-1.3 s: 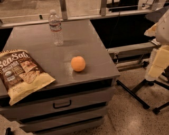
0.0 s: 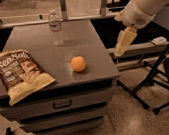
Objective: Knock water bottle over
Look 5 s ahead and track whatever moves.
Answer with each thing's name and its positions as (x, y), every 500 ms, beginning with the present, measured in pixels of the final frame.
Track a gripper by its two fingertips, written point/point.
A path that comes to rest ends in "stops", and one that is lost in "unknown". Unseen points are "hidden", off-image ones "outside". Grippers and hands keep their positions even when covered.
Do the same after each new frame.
robot gripper: (117, 55)/(115, 18) (107, 48)/(105, 14) (100, 45)/(99, 11) (99, 46)/(98, 13) (92, 44)/(92, 13) (82, 41)/(83, 12) (72, 39)/(74, 11) (71, 39)/(75, 13) (67, 39)/(73, 16) (59, 37)/(66, 17) (53, 36)/(58, 17)

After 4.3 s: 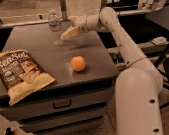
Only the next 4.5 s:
clear plastic water bottle: (56, 28) (56, 28) (56, 29) (56, 28) (59, 29) (62, 30) (65, 31) (68, 32) (69, 36) (70, 39)
robot gripper: (62, 38)/(68, 17) (55, 36)/(61, 17) (50, 34)/(55, 20) (49, 31)/(53, 22) (52, 33)/(55, 23) (56, 35)/(57, 25) (59, 38)/(59, 27) (62, 40)/(62, 29) (64, 43)/(63, 32) (66, 46)/(65, 33)

